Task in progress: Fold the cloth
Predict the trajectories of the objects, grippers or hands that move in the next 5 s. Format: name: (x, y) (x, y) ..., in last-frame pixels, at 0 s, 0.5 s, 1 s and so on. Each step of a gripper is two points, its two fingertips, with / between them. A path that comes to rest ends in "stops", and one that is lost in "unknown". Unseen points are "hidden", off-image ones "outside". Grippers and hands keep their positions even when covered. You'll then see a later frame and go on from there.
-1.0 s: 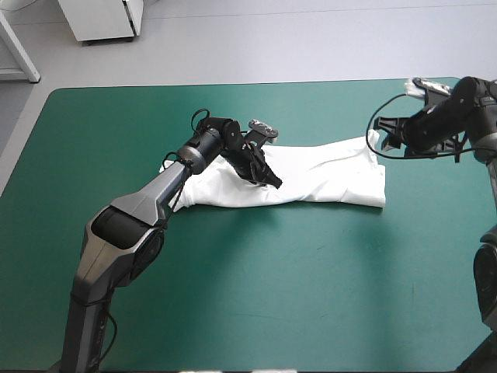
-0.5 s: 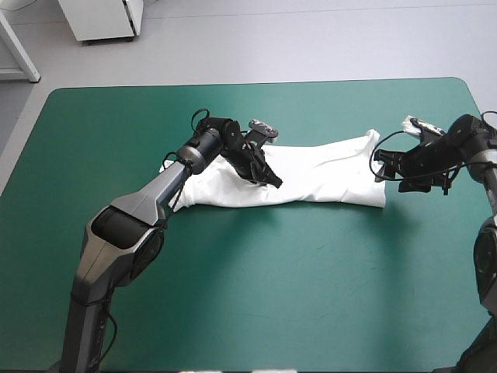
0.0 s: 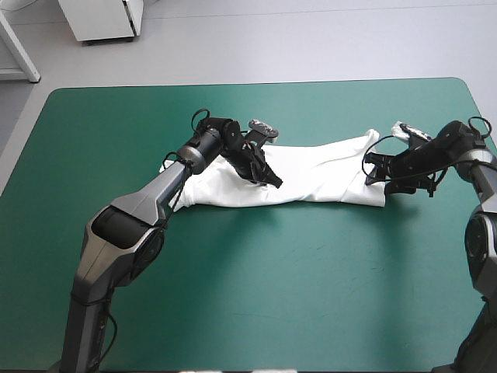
white cloth: (278, 176) (277, 175) (274, 173) (257, 176) (247, 172) (238, 169) (230, 170) (223, 171) (217, 172) stops
left gripper: (278, 188)/(281, 183) (279, 187)/(283, 182) (280, 187)/(283, 182) (279, 187)/(283, 182) (270, 180)/(274, 174) (256, 177)/(259, 171) (224, 198)/(224, 187) (192, 219)/(188, 203) (167, 235)/(160, 216) stops
right gripper: (367, 184)/(377, 194) (357, 187)/(361, 189) (357, 179)/(359, 178) (333, 152)/(335, 149) (316, 134)/(318, 132) (294, 124)/(296, 122) (254, 146)/(257, 145) (214, 168)/(217, 167) (184, 183)/(189, 182) (199, 168)/(205, 168) (213, 153)/(222, 154)

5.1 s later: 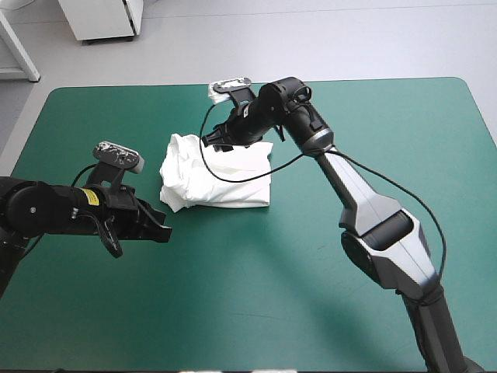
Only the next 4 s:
white cloth: (215, 172) (215, 172) (215, 172) (230, 169) (308, 157) (416, 147) (444, 151) stops
right gripper: (216, 150)/(225, 151) (258, 174)/(266, 171) (256, 186)/(269, 184) (270, 186)/(274, 184) (352, 168)/(355, 166) (461, 167)/(465, 165) (489, 174)/(493, 172) outside outside

